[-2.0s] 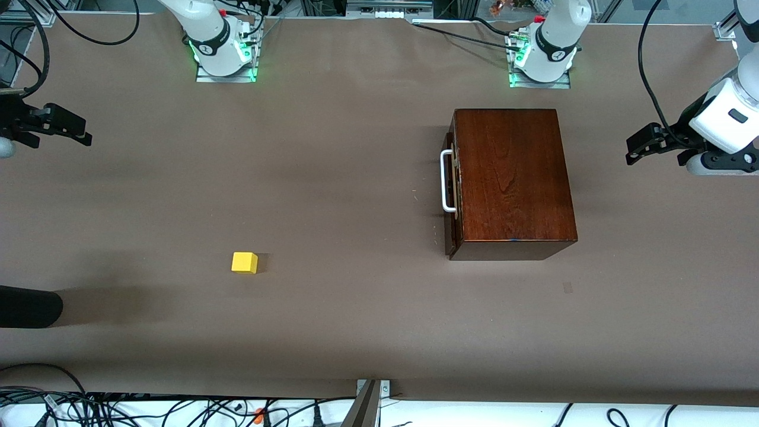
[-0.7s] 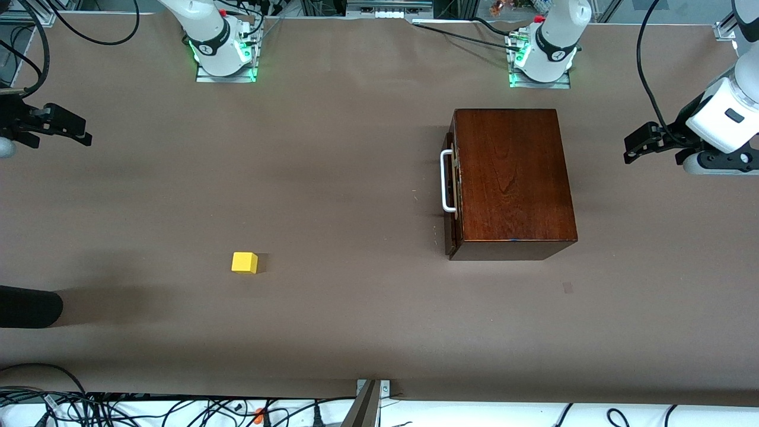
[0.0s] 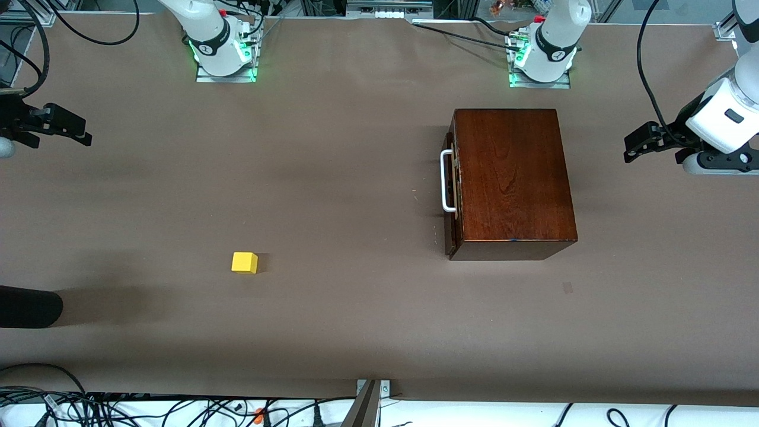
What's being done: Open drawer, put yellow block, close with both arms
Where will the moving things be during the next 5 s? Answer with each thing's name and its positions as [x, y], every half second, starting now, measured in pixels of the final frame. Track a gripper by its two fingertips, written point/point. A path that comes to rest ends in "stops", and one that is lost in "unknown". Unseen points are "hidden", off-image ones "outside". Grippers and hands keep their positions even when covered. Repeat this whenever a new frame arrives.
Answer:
robot's left gripper: [627, 158]/[675, 159] [626, 157]/[674, 158] [597, 150]/[642, 153] [517, 172]/[558, 176] [441, 166]/[479, 169] [417, 164]/[453, 168] [413, 177]/[446, 181] [411, 178]/[444, 182] [411, 181]/[444, 184] stops

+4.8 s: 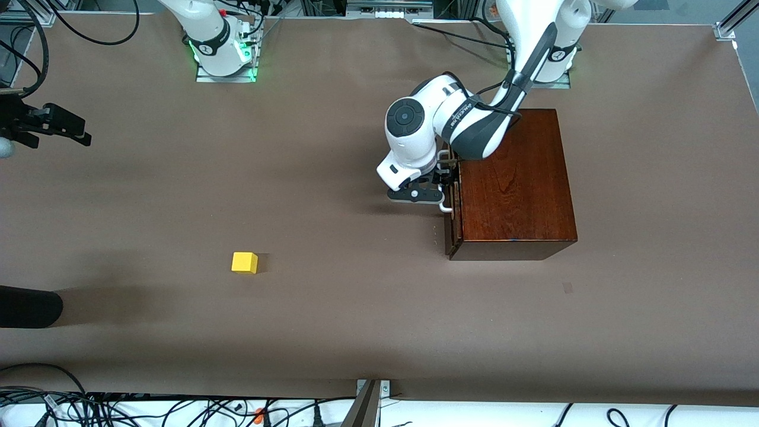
wooden drawer with white handle: [498, 181] [491, 181] [482, 181] [473, 181] stops
robot's left gripper: [408, 184]/[441, 186] [400, 183]/[433, 185] [392, 184]/[425, 185] [384, 184]/[416, 185] [378, 184]/[411, 185] [379, 181]/[412, 181] [393, 172]/[430, 171] [482, 178]/[528, 180] [586, 182]/[634, 188] [614, 166]/[663, 169] [614, 159]/[662, 161]
robot's right gripper: [39, 143]/[87, 141] [39, 143]/[87, 141] [39, 143]/[87, 142] [39, 143]/[87, 142] [39, 143]/[87, 142] [39, 143]/[87, 142] [39, 144]/[87, 142] [98, 188]/[146, 182] [173, 247]/[216, 244] [202, 274]/[239, 274] [217, 278]/[250, 280]

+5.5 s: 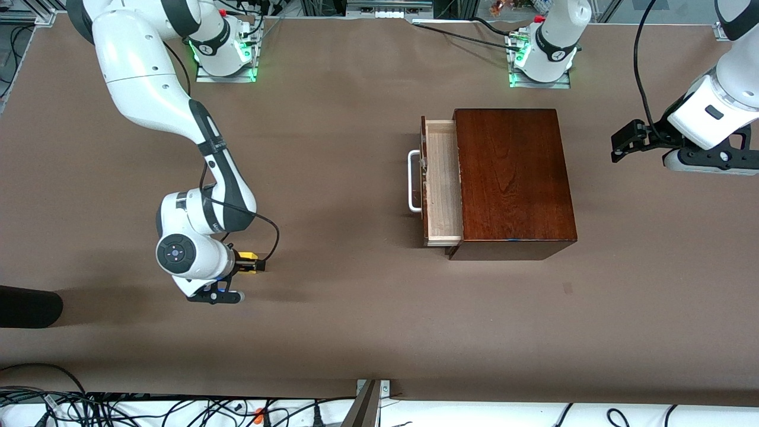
yellow block: [244, 262] [244, 262] [224, 249] [261, 206] [298, 163] [341, 155] [385, 153] [430, 151] [439, 157] [440, 164] [441, 168]
robot's right gripper: [224, 265]/[256, 267] [233, 262]/[253, 264] [210, 247]/[231, 248] [196, 179]/[218, 188] [288, 148]/[302, 166] [375, 134]/[380, 155] [431, 127]/[432, 147] [438, 141]/[438, 160] [440, 153]/[440, 172] [440, 161]/[440, 178] [440, 153]/[440, 183]

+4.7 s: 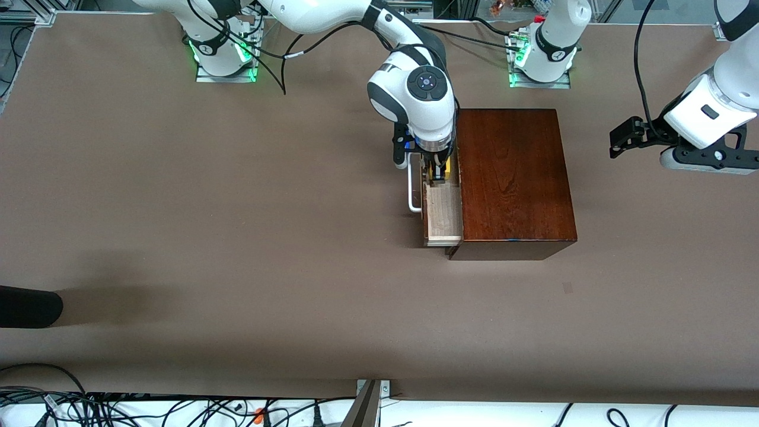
wooden drawer with white handle: [468, 181] [468, 181] [468, 181] [468, 181] [468, 181] [468, 181] [472, 181] [482, 181] [496, 181] stops
robot's left gripper: [613, 154]/[660, 158] [613, 154]/[660, 157] [595, 142]/[641, 150] [500, 124]/[537, 146] [405, 138]/[430, 168] [380, 145]/[386, 177] [399, 156]/[396, 188] [420, 160]/[416, 192] [438, 161]/[436, 194] [440, 162]/[439, 194] [437, 145]/[454, 179]
robot's right gripper: [440, 161]/[440, 180] [437, 148]/[436, 180] [358, 119]/[370, 158] [213, 134]/[245, 164] [112, 144]/[155, 160] [68, 146]/[112, 154] [50, 142]/[95, 148] stops

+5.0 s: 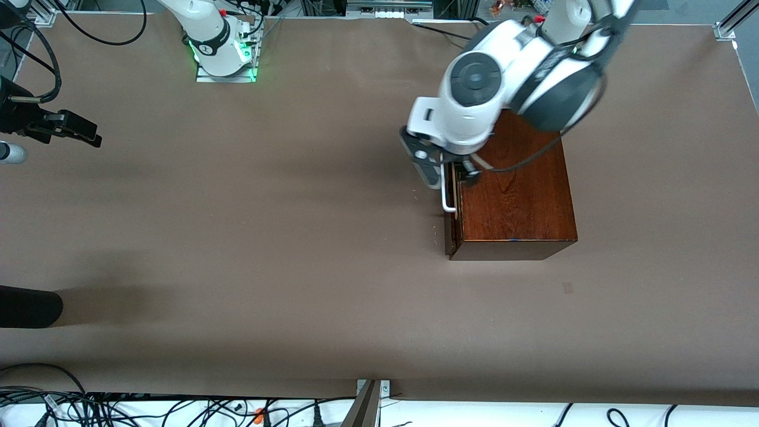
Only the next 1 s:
robot's left gripper: [441, 145]/[460, 178] [519, 169]/[558, 190] [585, 173]/[633, 181]

